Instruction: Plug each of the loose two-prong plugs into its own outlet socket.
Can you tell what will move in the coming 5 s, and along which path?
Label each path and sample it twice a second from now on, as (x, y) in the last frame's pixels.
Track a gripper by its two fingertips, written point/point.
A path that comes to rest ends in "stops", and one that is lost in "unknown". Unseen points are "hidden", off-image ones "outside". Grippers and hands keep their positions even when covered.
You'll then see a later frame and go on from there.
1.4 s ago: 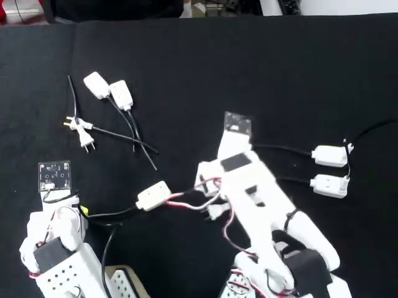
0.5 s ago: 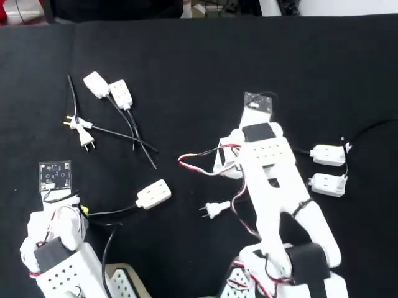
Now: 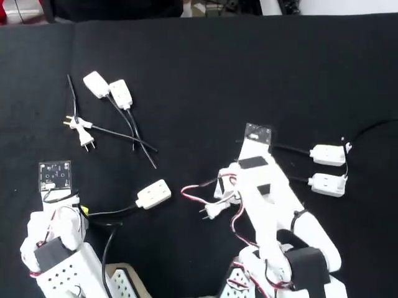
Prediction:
white two-prong plug with black cord: (216, 209) (217, 206) (218, 203) (219, 201) hidden hidden hidden hidden (221, 203) (203, 197) (180, 189)
right gripper: (226, 200)/(244, 201) (221, 199)/(236, 199) (216, 199)/(229, 196) (212, 200)/(224, 196) (212, 202)/(224, 197) (212, 204)/(224, 198) (212, 204)/(225, 198) (214, 203)/(225, 197) (215, 202)/(226, 197) (196, 196)/(207, 191) (172, 189)/(184, 184)

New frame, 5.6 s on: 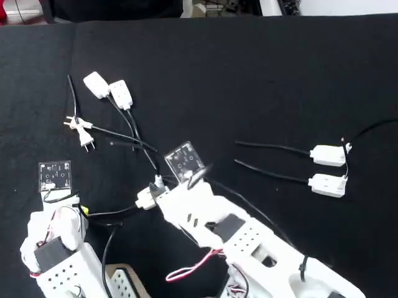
white two-prong plug with black cord: (160, 185) (162, 184) (163, 182) (162, 171) (169, 169) (176, 162) (182, 159) (188, 173) hidden hidden hidden
right gripper: (152, 185)/(165, 181) (154, 183)/(167, 179) (154, 180)/(168, 176) (154, 173)/(167, 168) (162, 175)/(174, 169) (169, 167)/(181, 161) (177, 164)/(189, 158) (184, 177)/(195, 171) (189, 183)/(200, 176) (193, 177)/(204, 171) (185, 181)/(197, 175)

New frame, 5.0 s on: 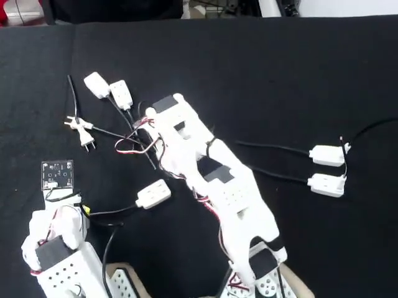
white two-prong plug with black cord: hidden hidden hidden (170, 167) (166, 172) (162, 178) (161, 180) (159, 182) stops
white outlet socket with black cord: (154, 195) (154, 195) (154, 195) (154, 195) (152, 196) (150, 196) (150, 196) (150, 196) (150, 197) (150, 201) (150, 203)
right gripper: (185, 181)/(197, 175) (178, 178)/(190, 171) (171, 174)/(183, 168) (164, 170)/(176, 164) (158, 172)/(171, 168) (152, 174)/(167, 172) (151, 177)/(166, 174) (150, 179)/(164, 176) (150, 180)/(164, 176) (149, 182)/(164, 178) (149, 184)/(163, 180)

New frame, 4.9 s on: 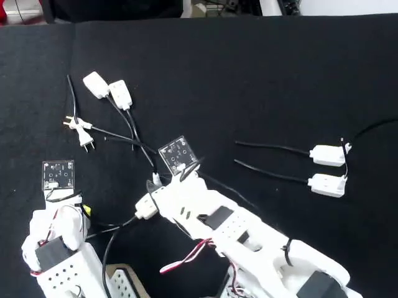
white two-prong plug with black cord: (157, 184) (160, 187) (160, 185) (158, 185) (157, 187) (157, 190) (159, 188) (168, 174) (179, 167) (189, 180) (199, 193)
white outlet socket with black cord: (150, 203) (150, 204) (150, 203) (150, 203) (150, 204) (150, 205) (152, 204) (158, 201) (163, 199) stops
right gripper: (149, 183)/(163, 179) (151, 188)/(165, 183) (153, 194)/(167, 189) (150, 190)/(165, 186) (150, 191)/(164, 186) (150, 194)/(163, 188) (153, 192)/(166, 186) (162, 177)/(174, 172) (172, 170)/(184, 165) (182, 181)/(194, 176) (192, 193)/(204, 187)

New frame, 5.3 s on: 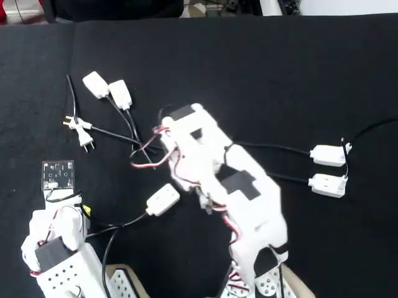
white two-prong plug with black cord: (205, 201) (203, 207) (202, 207) (194, 193) (196, 181) (218, 182) (208, 194) (209, 196) (209, 198) (204, 193) hidden
right gripper: (198, 200)/(210, 194) (197, 206)/(208, 200) (196, 206)/(207, 200) (188, 192)/(199, 187) (190, 181)/(201, 175) (212, 182)/(224, 177) (202, 193)/(213, 188) (202, 195)/(214, 190) (203, 197)/(214, 191) (198, 191)/(209, 186) (185, 183)/(197, 177)

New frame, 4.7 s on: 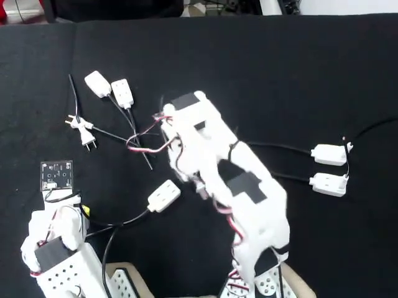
white two-prong plug with black cord: (200, 188) hidden (182, 166) (170, 174) (167, 177) (166, 178) (170, 176) (172, 176) (174, 177) stops
right gripper: (194, 187)/(205, 181) (179, 180)/(191, 174) (175, 174)/(187, 168) (163, 178)/(176, 172) (159, 180)/(172, 175) (159, 182)/(172, 176) (163, 179)/(176, 173) (165, 179)/(178, 173) stops

